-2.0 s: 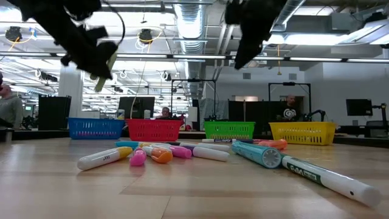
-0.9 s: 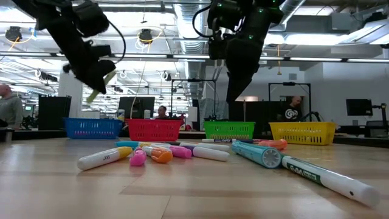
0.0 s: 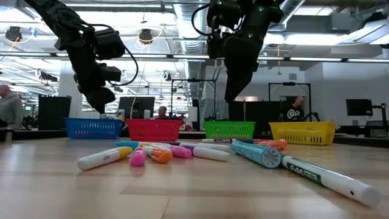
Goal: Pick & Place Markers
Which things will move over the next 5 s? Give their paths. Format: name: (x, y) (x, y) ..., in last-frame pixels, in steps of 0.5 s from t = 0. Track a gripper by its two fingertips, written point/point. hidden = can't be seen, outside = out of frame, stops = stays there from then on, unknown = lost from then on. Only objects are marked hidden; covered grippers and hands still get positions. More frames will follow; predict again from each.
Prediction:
robot's left gripper: (99, 107)/(103, 112) (103, 98)/(108, 102) (120, 70)/(123, 67) (139, 7)/outside outside outside outside outside outside (145, 37)/(139, 24) (144, 77)/(139, 67)
robot's right gripper: (227, 101)/(228, 103) (227, 101)/(228, 103) (226, 100)/(226, 102) (223, 98)/(224, 101) (223, 97)/(223, 100) (217, 94)/(218, 97) (205, 43)/(202, 51) outside/(213, 2) outside/(252, 14) (265, 27)/(257, 41) (272, 77)/(268, 85)

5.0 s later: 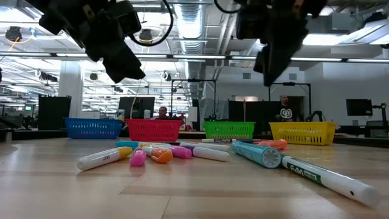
red-orange highlighter: (271, 145) (271, 145) (271, 145) (271, 145) (274, 145) (281, 145) (284, 142) (284, 137) (240, 92) (196, 36) hidden
robot's left gripper: (144, 77)/(139, 67) (145, 76)/(140, 65) (147, 73)/(142, 62) (150, 69)/(145, 57) (150, 68)/(145, 57) (151, 68)/(146, 57) (151, 68)/(146, 56) (151, 68)/(147, 56) (154, 63)/(150, 51) (158, 58)/(154, 46) (159, 56)/(155, 44)
robot's right gripper: (272, 77)/(268, 85) (276, 97)/(271, 101) (290, 102)/(275, 103) (280, 131)/(267, 129) (274, 144)/(262, 141) (285, 161)/(271, 159) (285, 157)/(276, 156) (282, 142)/(275, 142) (229, 95)/(225, 95) (179, 15)/(178, 17) outside

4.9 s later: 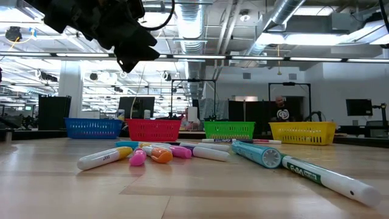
robot's left gripper: (159, 56)/(155, 44) (164, 53)/(160, 42) outside outside outside outside outside outside outside outside outside

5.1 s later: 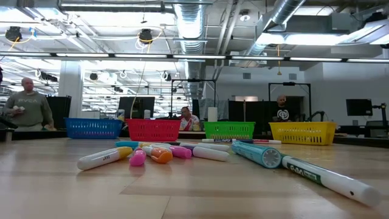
red-orange highlighter: hidden (145, 2) (131, 38) hidden hidden hidden hidden hidden hidden hidden hidden
robot's left gripper: outside outside (125, 51)/(126, 51) (98, 97)/(100, 97) (89, 111)/(93, 113) (91, 110)/(97, 113) (109, 74)/(115, 68) (108, 40)/(109, 29) (116, 38)/(116, 24) (118, 32)/(116, 17) (119, 29)/(118, 14)
robot's right gripper: outside outside outside/(234, 9) (227, 26)/(223, 37) (241, 54)/(236, 62) (257, 81)/(250, 87) (226, 93)/(230, 98) (232, 91)/(244, 102) (203, 62)/(219, 81) (195, 79)/(216, 98) (207, 77)/(233, 101)

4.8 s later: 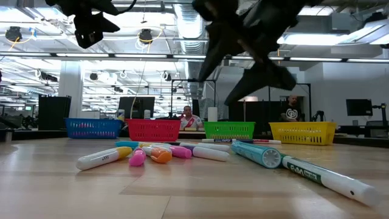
light blue highlighter: (257, 153) (257, 153) (257, 153) (257, 153) (257, 153) (259, 153) (264, 153) (246, 131) (211, 95) (176, 48) hidden
green Expo marker: (329, 179) (329, 179) (329, 179) (329, 179) (329, 179) (330, 179) (363, 172) hidden hidden hidden hidden
robot's left gripper: (119, 30)/(117, 16) (119, 25)/(116, 9) (118, 19)/(115, 2) (119, 16)/outside (120, 16)/outside (120, 16)/outside (120, 16)/outside (120, 16)/outside (119, 15)/outside outside outside
robot's right gripper: (200, 82)/(224, 103) (228, 88)/(255, 107) (226, 100)/(252, 115) (232, 129)/(261, 142) (229, 154)/(259, 163) (240, 162)/(260, 168) (244, 163)/(253, 166) (233, 146)/(242, 150) (190, 97)/(197, 100) (161, 59)/(166, 62) outside

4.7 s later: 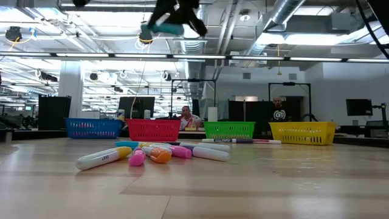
light blue highlighter: (162, 29) hidden hidden hidden hidden hidden hidden hidden hidden hidden (127, 24)
robot's left gripper: outside outside outside outside outside outside outside outside outside outside (128, 40)/(131, 38)
robot's right gripper: (149, 27)/(153, 32) outside outside outside outside outside outside outside outside outside outside

